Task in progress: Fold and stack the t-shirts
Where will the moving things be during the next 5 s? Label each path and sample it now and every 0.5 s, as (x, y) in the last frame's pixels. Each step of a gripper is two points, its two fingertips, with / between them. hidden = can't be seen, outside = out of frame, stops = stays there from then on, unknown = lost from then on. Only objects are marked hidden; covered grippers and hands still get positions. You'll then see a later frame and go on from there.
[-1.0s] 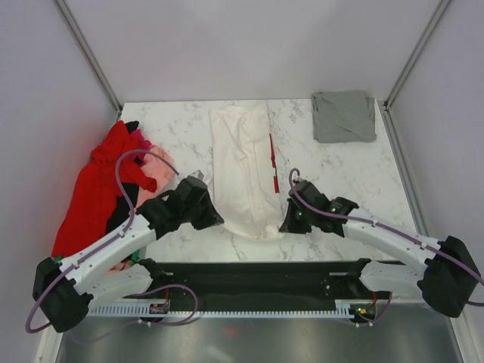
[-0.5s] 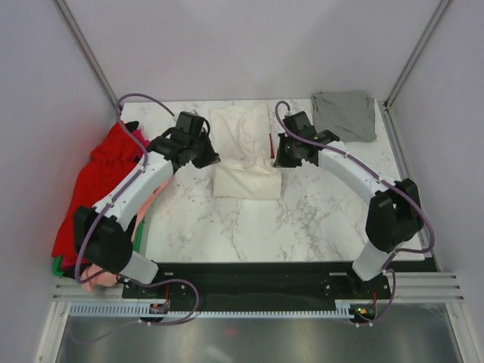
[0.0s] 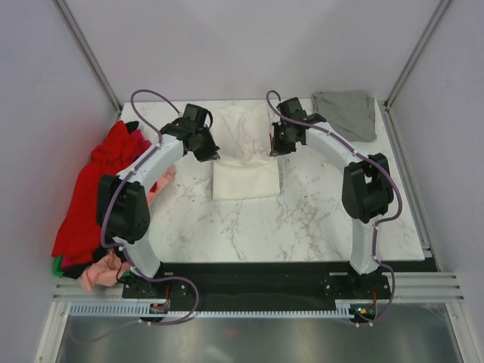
white t-shirt with red Coca-Cola print: (244, 153) (244, 151) (244, 151) (244, 151) (244, 151) (245, 152) (247, 157) (252, 183) (252, 189) (252, 185) (252, 179)
robot's left gripper: (218, 157)/(218, 157) (213, 154)/(226, 147) (202, 153)/(220, 142) (204, 201)/(220, 192) (211, 201)/(221, 195) (217, 195)/(220, 194) (224, 188)/(224, 188) (223, 213)/(223, 213) (219, 195)/(219, 195) (215, 168)/(215, 168) (210, 152)/(226, 138)
robot's right gripper: (273, 154)/(273, 154) (264, 147)/(278, 149) (268, 150)/(288, 153) (272, 192)/(286, 196) (272, 190)/(279, 192) (274, 190)/(276, 191) (280, 196)/(280, 196) (293, 211)/(293, 211) (290, 184)/(290, 184) (284, 161)/(284, 161) (268, 135)/(284, 140)

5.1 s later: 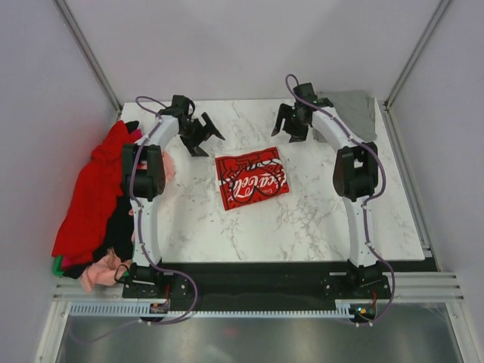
white t-shirt with red Coca-Cola print: (252, 178) (252, 178) (252, 178) (250, 183) (248, 187) (248, 187) (247, 186) (265, 170) (307, 134) (333, 113) (337, 114)
robot's left gripper: (210, 154)/(225, 139) (198, 166)/(217, 153) (189, 194)/(209, 183) (187, 194)/(207, 183) (173, 190)/(196, 184) (161, 198)/(185, 191) stops
robot's right gripper: (272, 135)/(289, 141) (282, 180)/(282, 181) (278, 177)/(278, 177) (275, 198)/(275, 198) (259, 170)/(278, 173) (276, 176)/(294, 182) (274, 176)/(277, 177) (285, 160)/(285, 160) (329, 107)/(329, 107) (346, 94)/(346, 94) (362, 91)/(362, 91)

